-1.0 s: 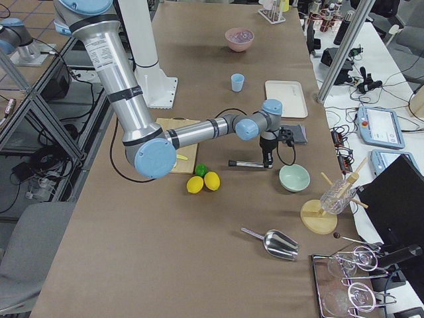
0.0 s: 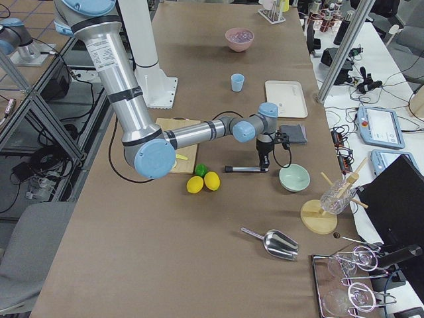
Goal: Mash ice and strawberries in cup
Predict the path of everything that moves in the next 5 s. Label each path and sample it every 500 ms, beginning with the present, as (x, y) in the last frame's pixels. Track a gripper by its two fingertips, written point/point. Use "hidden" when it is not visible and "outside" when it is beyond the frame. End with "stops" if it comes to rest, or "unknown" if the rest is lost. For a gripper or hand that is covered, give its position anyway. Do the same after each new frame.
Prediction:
robot's right gripper: (262, 167)/(263, 171) (261, 159)/(265, 171) (267, 143)/(272, 157) (262, 135)/(268, 151) (259, 160)/(262, 179) (256, 178)/(256, 200) (242, 201)/(241, 224) (222, 216)/(222, 240) (223, 218)/(223, 243) (227, 216)/(228, 241) (229, 213)/(228, 238)

